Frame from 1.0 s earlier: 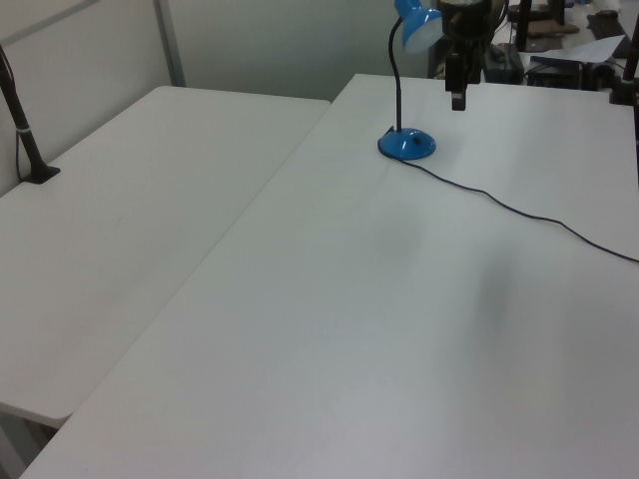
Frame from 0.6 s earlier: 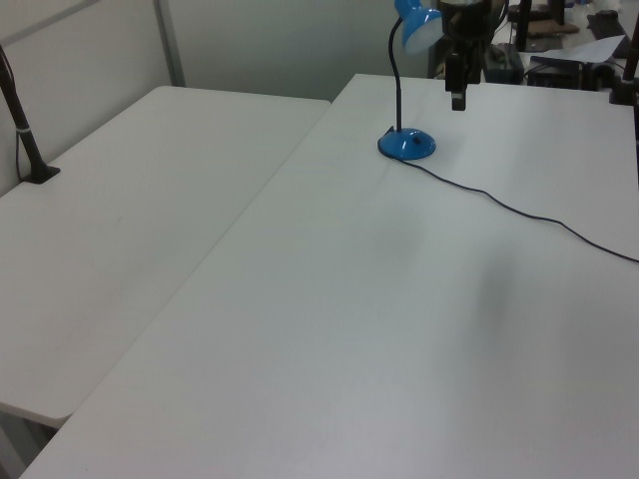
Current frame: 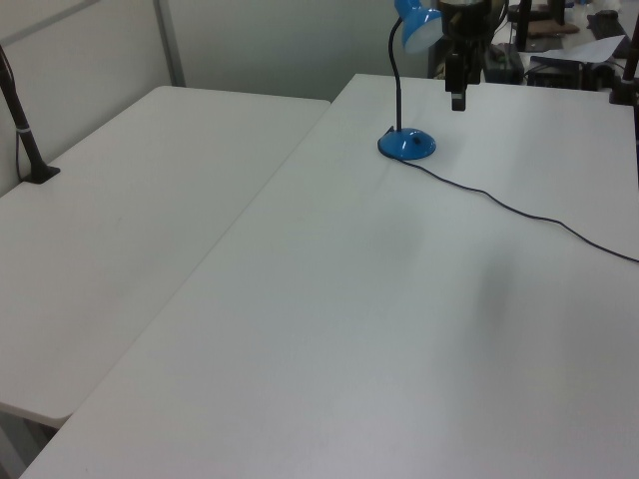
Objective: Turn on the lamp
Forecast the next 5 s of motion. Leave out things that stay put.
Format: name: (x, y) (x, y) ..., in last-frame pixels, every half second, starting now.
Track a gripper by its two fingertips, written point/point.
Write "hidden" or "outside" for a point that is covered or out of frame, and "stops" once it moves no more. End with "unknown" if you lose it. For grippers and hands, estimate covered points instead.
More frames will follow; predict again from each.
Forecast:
gripper: (474, 85)/(460, 109) (468, 101)/(465, 110) (465, 98)/(464, 98) (443, 101)/(443, 101) (426, 130)/(426, 130) (415, 135)/(415, 135) (414, 134)/(414, 134) (417, 133)/(417, 133) (415, 134)/(415, 134) (415, 134)/(414, 134) (410, 123)/(410, 123)

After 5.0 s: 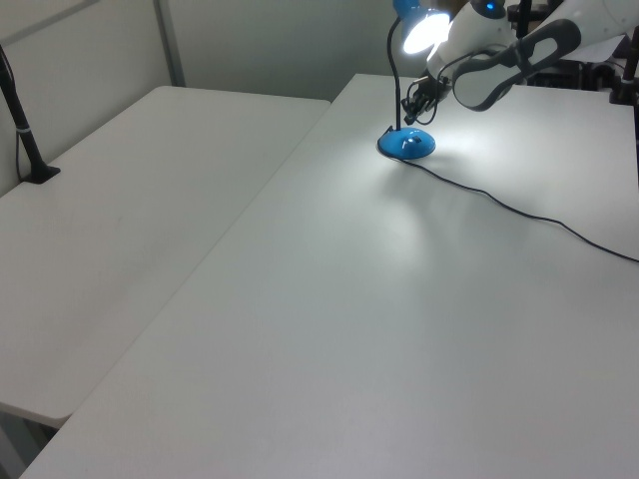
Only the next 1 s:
gripper: (409, 123)/(408, 123) (405, 133)/(405, 133) (441, 115)/(440, 115)

